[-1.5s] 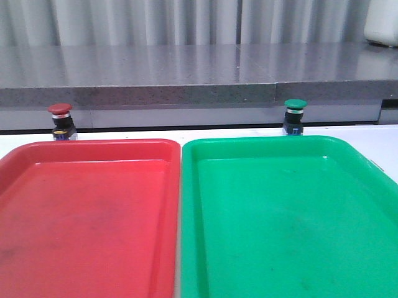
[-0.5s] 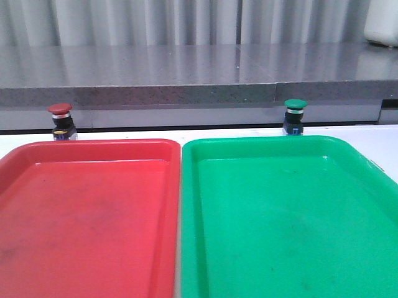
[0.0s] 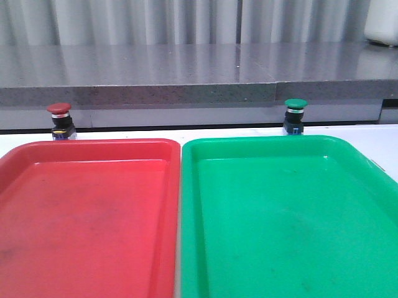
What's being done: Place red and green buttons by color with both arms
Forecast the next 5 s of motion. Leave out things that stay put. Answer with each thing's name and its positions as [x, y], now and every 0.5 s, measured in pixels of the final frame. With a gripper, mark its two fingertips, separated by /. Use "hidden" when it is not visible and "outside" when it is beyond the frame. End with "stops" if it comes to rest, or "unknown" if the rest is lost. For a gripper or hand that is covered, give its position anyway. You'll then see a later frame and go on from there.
red push button: [63, 124] [63, 124] [63, 124] [63, 124] [63, 124] [62, 123] [61, 119] [58, 112] [55, 115] [68, 175] [72, 188]
robot's left gripper: outside outside outside outside outside [43, 103]/[79, 105] [59, 119]/[87, 121] [55, 104]/[73, 106] [45, 102]/[68, 102] [70, 178]/[95, 179] [65, 108]/[106, 108]

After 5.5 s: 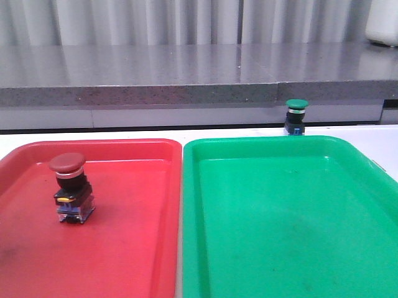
green push button: [294, 119] [294, 119] [294, 119] [294, 119] [294, 119] [294, 119] [296, 120] [304, 124] [310, 135] [312, 167] [313, 186]
robot's right gripper: outside outside outside outside [341, 22]/[389, 26] [282, 70]/[319, 76] [288, 80]/[307, 84] [303, 12]/[325, 17] [298, 96]/[325, 99] [294, 125]/[322, 128] [294, 58]/[337, 68]

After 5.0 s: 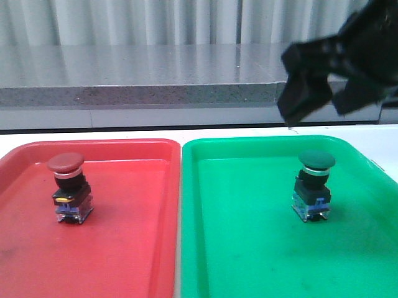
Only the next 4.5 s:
robot's right gripper: [293, 63]/[337, 73] outside outside outside outside outside outside outside outside outside

